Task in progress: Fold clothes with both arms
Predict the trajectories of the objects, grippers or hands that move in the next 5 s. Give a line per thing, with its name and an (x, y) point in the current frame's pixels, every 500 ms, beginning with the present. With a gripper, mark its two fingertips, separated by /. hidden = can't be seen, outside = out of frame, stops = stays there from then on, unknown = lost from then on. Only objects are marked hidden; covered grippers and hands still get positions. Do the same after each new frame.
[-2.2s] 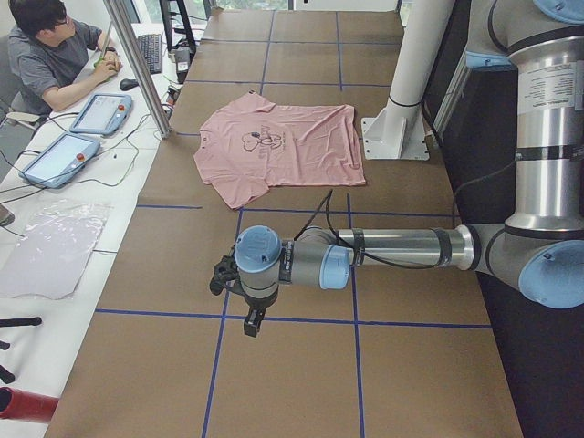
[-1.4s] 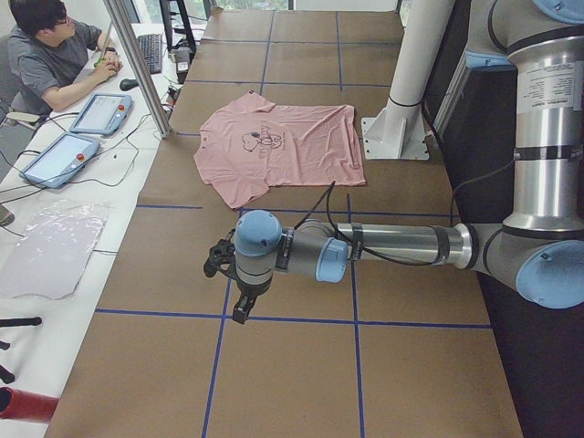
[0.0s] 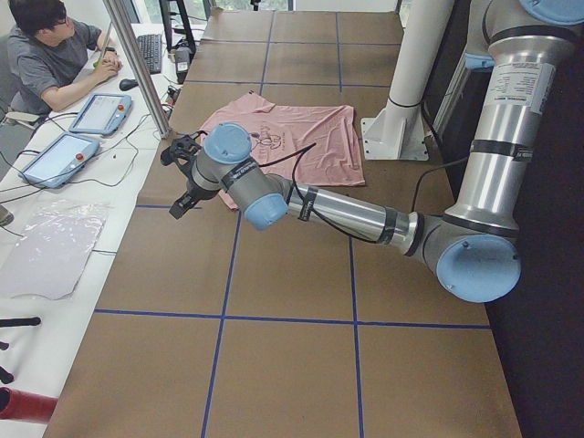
robot's left gripper: (179, 214)/(204, 193) (190, 211)/(213, 192) (190, 211)/(214, 192) (190, 211)/(214, 192) (190, 211)/(214, 192) (190, 212)/(214, 193) (190, 212)/(214, 193) (191, 212)/(214, 193) (191, 213)/(214, 194) (191, 214)/(214, 195) (196, 214)/(218, 195)
robot's right gripper: (256, 13)/(253, 7) (244, 54)/(245, 47) (241, 84)/(244, 79) (246, 93)/(249, 87) (248, 95)/(250, 90) (248, 96)/(250, 91) (249, 94)/(249, 93) (248, 90)/(248, 90) (244, 105)/(244, 104) (245, 113)/(245, 112) (237, 107)/(239, 97)

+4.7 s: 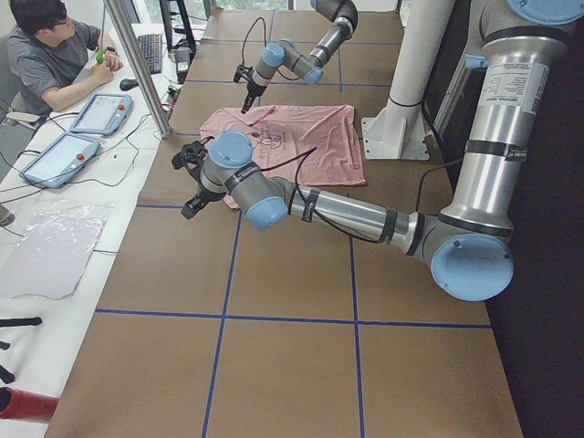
robot's left gripper: (191, 214)/(214, 195) (199, 214)/(220, 195) (212, 206)/(222, 189) (222, 205)/(227, 192) (227, 208)/(230, 198) (230, 211)/(232, 200) (231, 211)/(233, 201) (231, 211)/(233, 202) (233, 206)/(233, 206) (234, 195)/(234, 195) (246, 176)/(246, 176)
robot's right gripper: (243, 114)/(245, 110) (233, 99)/(236, 88) (233, 63)/(232, 54) (240, 49)/(237, 42) stops

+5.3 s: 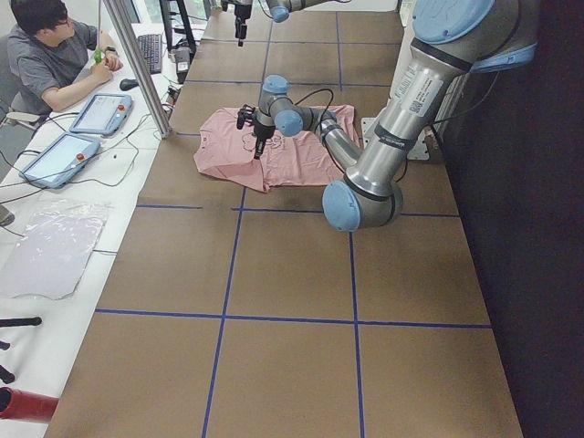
robot's left gripper: (256, 159)/(256, 159) (253, 156)/(253, 156) (248, 152)/(248, 152) (249, 148)/(250, 143) (262, 142)/(267, 128) (281, 145)/(286, 128) (320, 164)/(319, 149) (347, 179)/(344, 168) (354, 185)/(351, 175) (360, 185)/(357, 177) (362, 184)/(361, 180)
robot's right gripper: (241, 48)/(238, 40) (240, 48)/(237, 40) (240, 48)/(237, 40) (241, 49)/(238, 42) (259, 66)/(259, 60) (304, 86)/(305, 80) (333, 93)/(335, 88) (339, 95)/(341, 90) stops

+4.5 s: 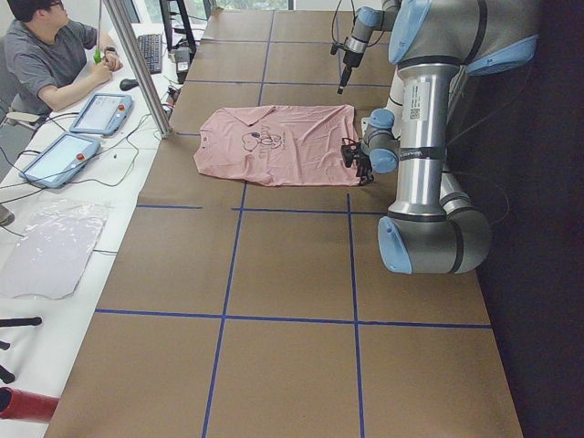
pink T-shirt: (280, 145) (280, 145) (280, 145) (280, 145) (280, 145) (280, 145) (284, 143) (288, 141) (293, 139) (286, 143) (277, 147)
robot's left gripper: (360, 185)/(358, 177) (362, 183)/(361, 180) (362, 181)/(362, 181) (362, 178)/(362, 178) (362, 176)/(362, 176) (362, 176)/(362, 176) (362, 173)/(362, 173) (369, 145)/(369, 145) (365, 113)/(365, 113) (327, 123)/(327, 123) (283, 137)/(283, 136)
robot's right gripper: (339, 95)/(341, 89) (339, 95)/(341, 90) (340, 96)/(342, 90) (348, 103)/(350, 98) (351, 111)/(354, 107) (350, 113)/(352, 109) (347, 109)/(347, 109) (351, 83)/(351, 83) (357, 60)/(357, 60) (332, 70)/(332, 70) (294, 83)/(294, 83)

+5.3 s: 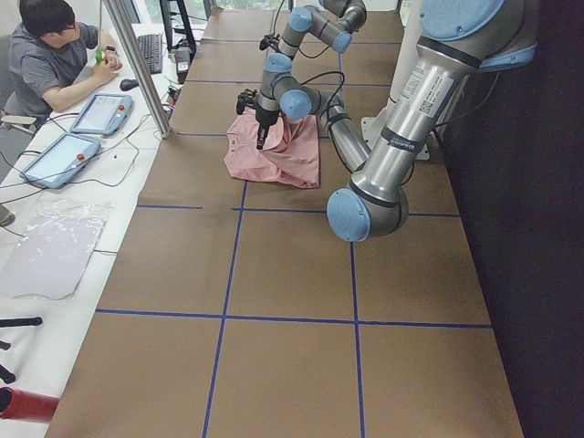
pink T-shirt: (274, 148) (272, 147) (270, 147) (268, 146) (268, 146) (268, 146) (267, 147) (266, 148) (264, 149) (256, 158) (244, 167)
robot's left gripper: (259, 150)/(259, 149) (223, 180)/(224, 177) (215, 187)/(224, 173) (237, 178)/(245, 161) (281, 179)/(284, 163) (301, 182)/(302, 169) (308, 184)/(309, 173) (309, 181)/(309, 178) (302, 183)/(302, 182) (252, 199)/(252, 199) (187, 202)/(188, 202)
robot's right gripper: (270, 90)/(270, 90) (236, 101)/(237, 100) (229, 101)/(234, 92) (234, 97)/(240, 87) stops

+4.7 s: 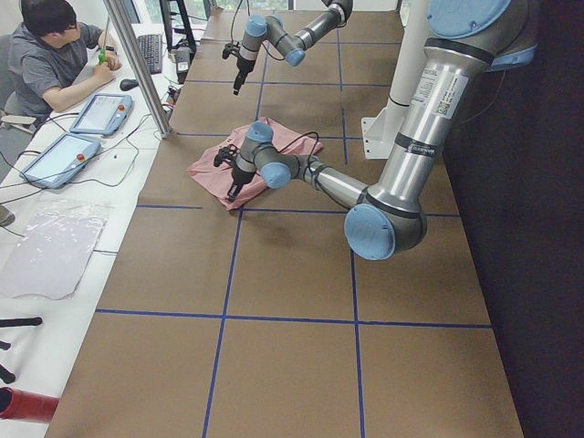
pink T-shirt: (253, 162) (240, 169) (228, 175) (225, 176) (225, 176) (225, 176) (225, 176) (225, 176) (225, 176) (226, 175) (231, 172)
robot's left gripper: (231, 201)/(231, 201) (174, 201)/(175, 200) (162, 205)/(170, 197) (164, 202)/(179, 187) (164, 201)/(180, 187) (165, 201)/(180, 186) (166, 203)/(181, 188) stops
robot's right gripper: (236, 96)/(242, 86) (236, 96)/(242, 86) (238, 99)/(245, 90) (246, 116)/(252, 110) (260, 132)/(263, 126) (259, 138)/(261, 134) (260, 141)/(260, 137) (261, 143)/(262, 139) (266, 144)/(266, 140) (268, 140)/(268, 140) (274, 134)/(274, 134)

